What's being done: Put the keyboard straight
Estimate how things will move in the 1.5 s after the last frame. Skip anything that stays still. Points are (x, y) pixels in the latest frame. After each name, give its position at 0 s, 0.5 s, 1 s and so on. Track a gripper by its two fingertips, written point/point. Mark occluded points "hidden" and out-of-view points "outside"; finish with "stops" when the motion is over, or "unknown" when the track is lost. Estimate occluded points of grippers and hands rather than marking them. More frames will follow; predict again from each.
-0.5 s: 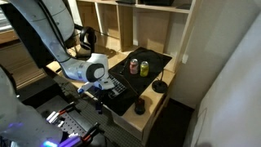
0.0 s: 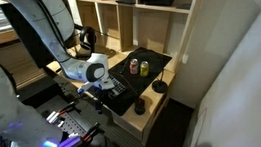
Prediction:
gripper: (101, 113)/(106, 104) (101, 113)/(106, 104) (107, 96)/(109, 87) (104, 103)/(108, 94)

